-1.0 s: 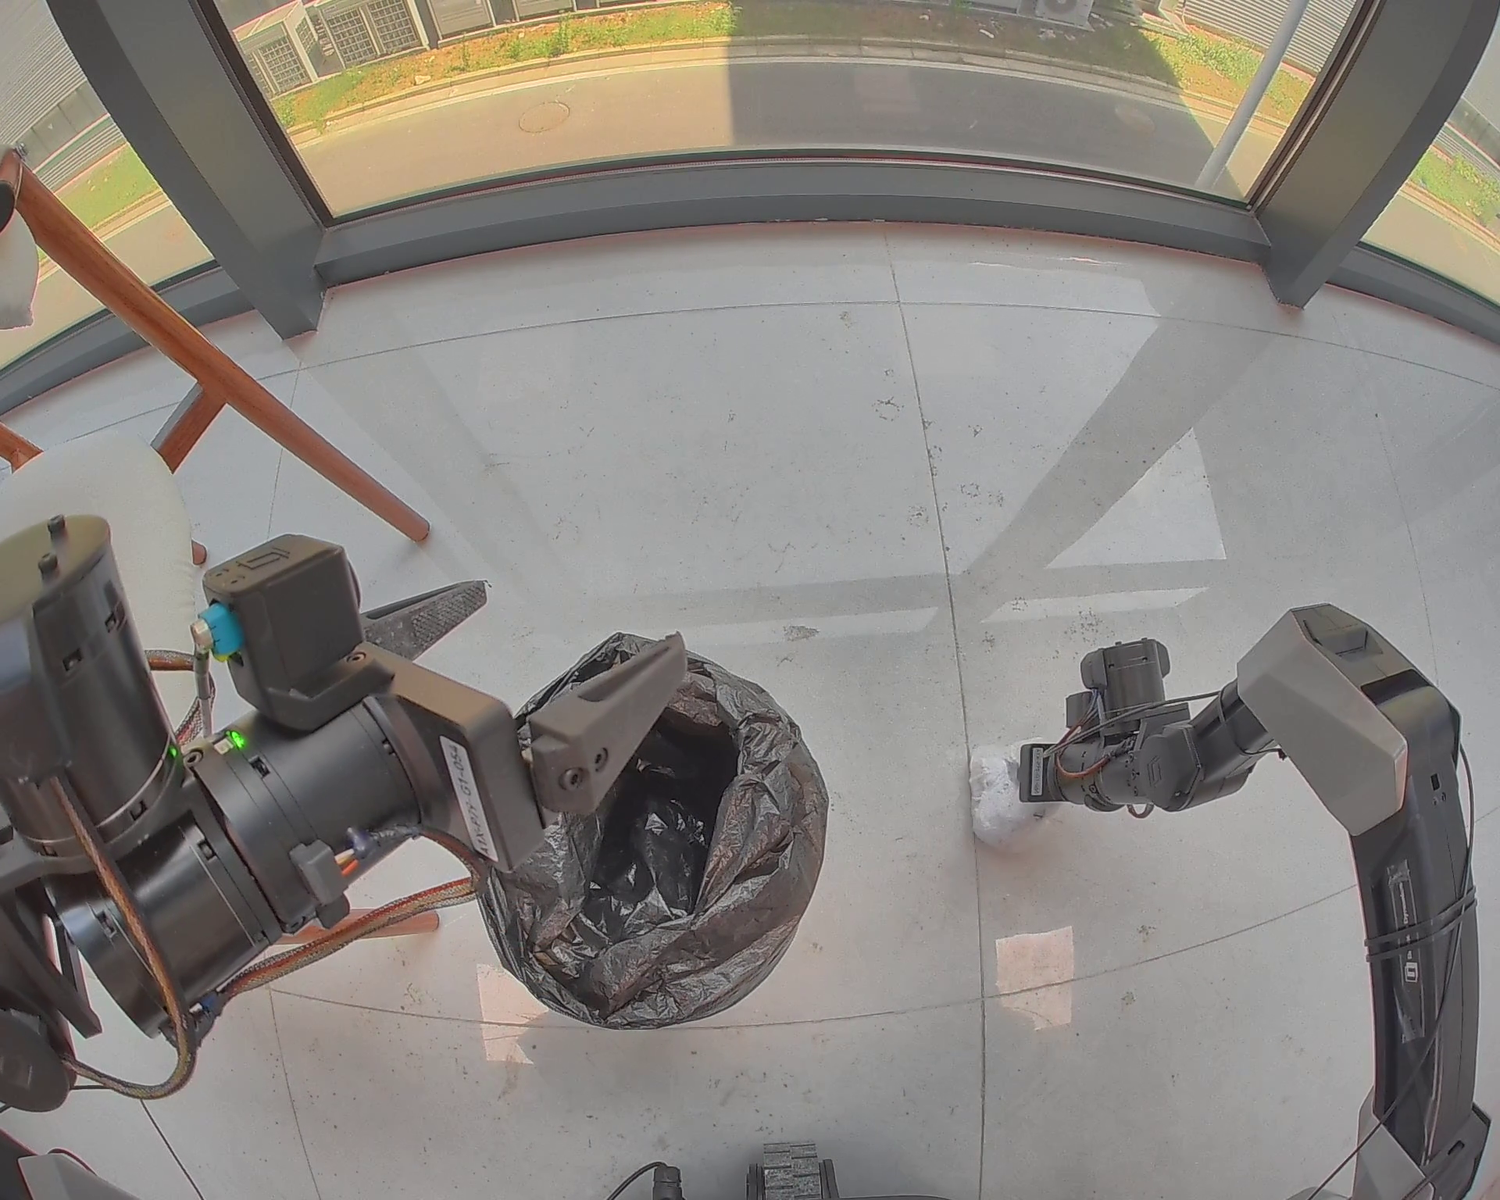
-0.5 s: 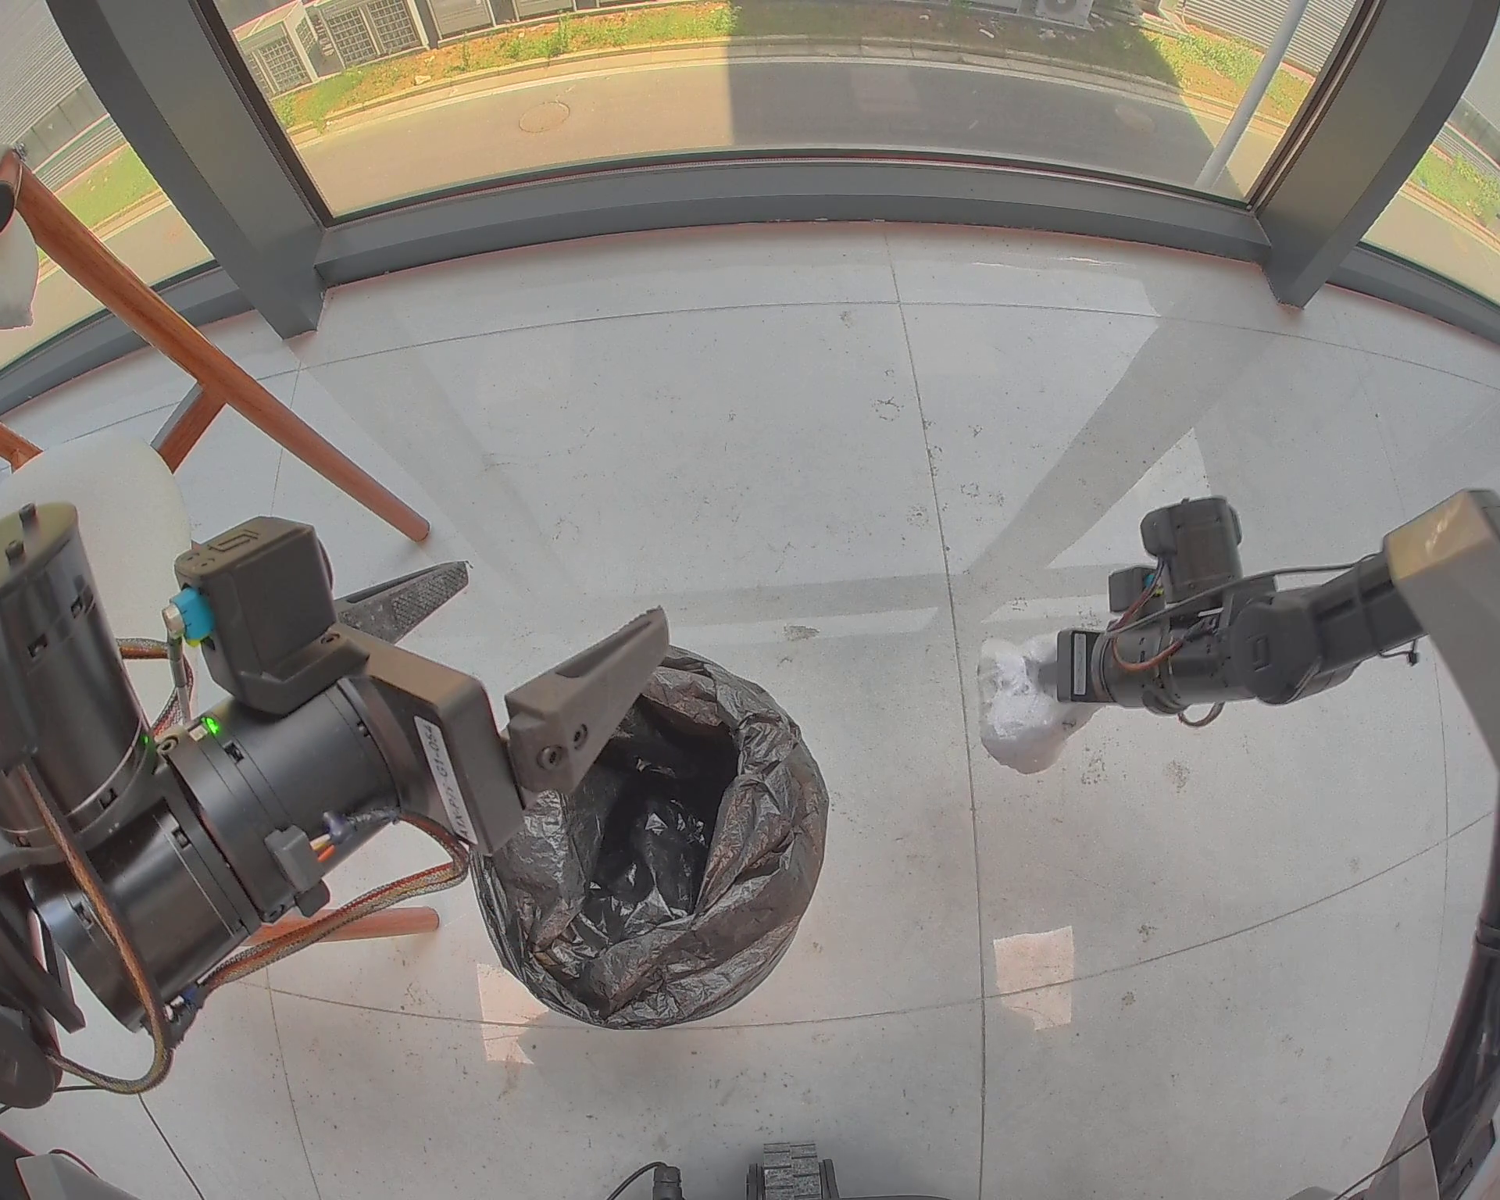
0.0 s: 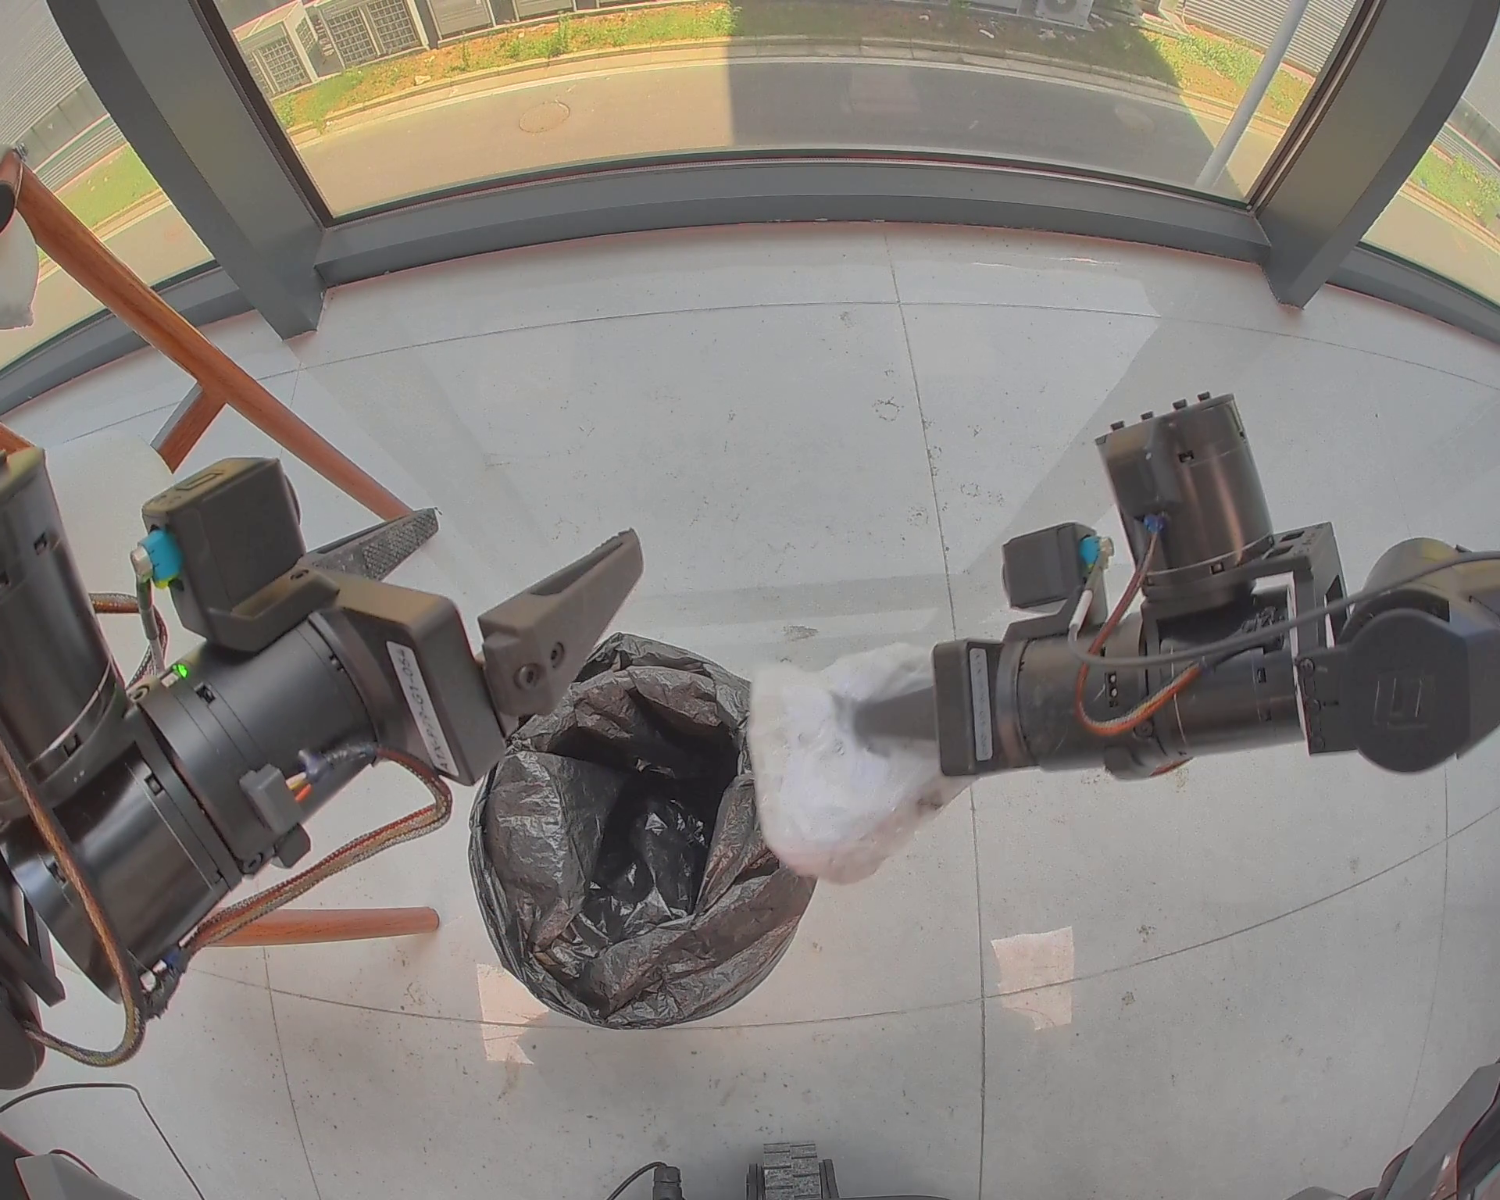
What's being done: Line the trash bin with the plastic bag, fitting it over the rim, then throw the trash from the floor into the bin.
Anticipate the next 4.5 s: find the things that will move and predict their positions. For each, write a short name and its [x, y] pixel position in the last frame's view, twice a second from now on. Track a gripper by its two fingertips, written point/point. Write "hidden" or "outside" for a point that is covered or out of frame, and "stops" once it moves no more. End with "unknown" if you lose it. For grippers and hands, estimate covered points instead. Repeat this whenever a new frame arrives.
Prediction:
crumpled white tissue: [853, 762] [703, 799] [659, 818] stops
robot's left gripper: [424, 526]/[618, 545] [415, 486]/[610, 490] [335, 430]/[520, 394] [66, 467]/[190, 375] outside/[5, 735] outside/[7, 962] [12, 1058]/[78, 1037] [83, 1015]/[187, 1079] [62, 1006]/[156, 1045] [82, 1017]/[193, 1077]
robot's right gripper: [863, 732]/[875, 731] [698, 751]/[767, 748] [797, 587]/[931, 644] [1296, 567]/[1362, 647] [1483, 680]/outside [1491, 745]/outside [1465, 810]/outside [1429, 966]/outside [1393, 1016]/[1474, 956] [1415, 1003]/[1494, 950]

